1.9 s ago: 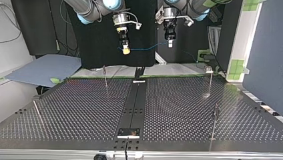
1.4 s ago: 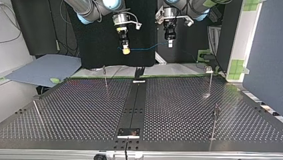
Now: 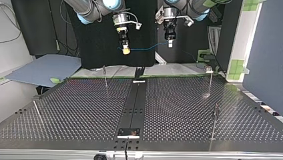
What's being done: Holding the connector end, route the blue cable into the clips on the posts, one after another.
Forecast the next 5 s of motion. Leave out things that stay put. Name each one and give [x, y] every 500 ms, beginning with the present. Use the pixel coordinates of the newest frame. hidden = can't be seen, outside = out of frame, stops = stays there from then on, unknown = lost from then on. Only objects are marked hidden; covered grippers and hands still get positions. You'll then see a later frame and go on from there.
blue cable with connector: [158, 44] [158, 44] [158, 44] [158, 44] [158, 44] [157, 42] [157, 42] [157, 44] [162, 52] [169, 65] [176, 74]
robot's left gripper: [170, 46] [170, 46] [170, 46] [170, 46] [170, 46] [168, 43] [168, 43] [168, 44] [173, 53] [183, 70] [194, 80]
robot's right gripper: [127, 51] [127, 51] [127, 51] [127, 51] [127, 51] [127, 51] [127, 51] [127, 53] [130, 61] [134, 69] [137, 78]

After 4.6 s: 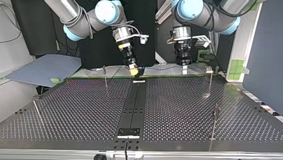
blue cable with connector: [170, 68] [178, 74] [186, 76] [194, 81] [200, 88] [205, 93] [207, 97] [209, 100] [211, 103] stops
robot's left gripper: [185, 73] [196, 80] [199, 77] [208, 84] [217, 91] [223, 97] [225, 102] [228, 105] [229, 109] [229, 112] [233, 117]
robot's right gripper: [134, 71] [139, 79] [148, 84] [156, 85] [159, 90] [161, 95] [167, 94] [168, 100] [167, 100] [167, 102] [165, 103]

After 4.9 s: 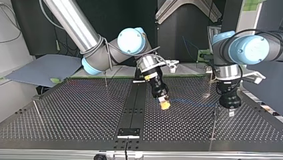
blue cable with connector: [212, 105] [213, 106] [213, 112] [212, 111] [211, 112] [210, 111] [209, 111] [209, 112] stops
robot's left gripper: [232, 115] [232, 118] [232, 120] [234, 124] [232, 125] [230, 123] [230, 122] [234, 121] [227, 110] [222, 94] [223, 93]
robot's right gripper: [166, 103] [165, 105] [162, 105] [157, 108] [155, 114] [152, 116] [151, 116] [146, 119] stops

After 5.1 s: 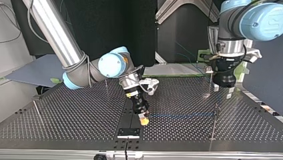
robot's left gripper: [223, 93] [221, 89] [225, 100] [220, 99] [219, 98] [220, 98] [211, 99] [202, 108] [200, 116] [199, 119] [198, 121]

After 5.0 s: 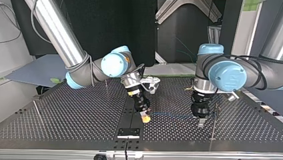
blue cable with connector: [208, 115] [208, 116] [208, 116] [207, 116] [209, 116] [208, 116] [207, 115] [205, 114] [204, 110] [201, 106] [199, 105]
robot's left gripper: [198, 121] [199, 124] [198, 124] [199, 123] [202, 124] [201, 123] [197, 122] [190, 118] [178, 106] [162, 95] [155, 89]
robot's right gripper: [147, 116] [148, 116] [148, 116] [148, 115] [148, 115] [147, 115] [147, 115] [144, 110] [137, 99] [136, 88] [134, 81]

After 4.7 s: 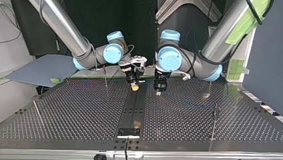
blue cable with connector: [199, 105] [198, 104] [197, 103] [195, 102] [192, 100] [189, 98] [186, 96] [184, 94] [181, 92] [179, 89] [176, 86]
robot's left gripper: [158, 94] [154, 88] [150, 80] [149, 77] [143, 71] [137, 62] [132, 55] [130, 53] [127, 51] [123, 50] [120, 52]
robot's right gripper: [136, 85] [132, 80] [129, 77] [126, 70] [122, 68] [116, 63] [111, 58] [106, 57] [99, 55] [94, 56] [94, 58]

